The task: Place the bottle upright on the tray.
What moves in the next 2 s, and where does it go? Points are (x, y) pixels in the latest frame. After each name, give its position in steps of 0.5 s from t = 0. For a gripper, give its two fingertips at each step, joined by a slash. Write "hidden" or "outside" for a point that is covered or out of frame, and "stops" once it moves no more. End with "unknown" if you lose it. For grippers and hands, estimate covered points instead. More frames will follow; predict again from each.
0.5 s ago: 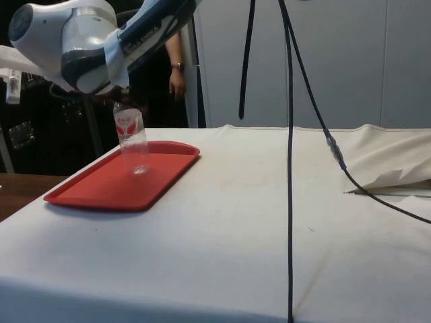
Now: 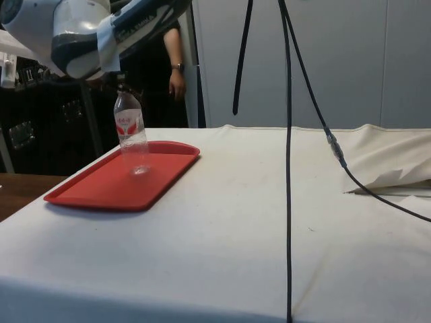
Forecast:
robot gripper: (110, 98)/(141, 96) (106, 87)/(137, 85) (103, 79)/(134, 78) (103, 74)/(134, 73) (104, 72)/(135, 70)

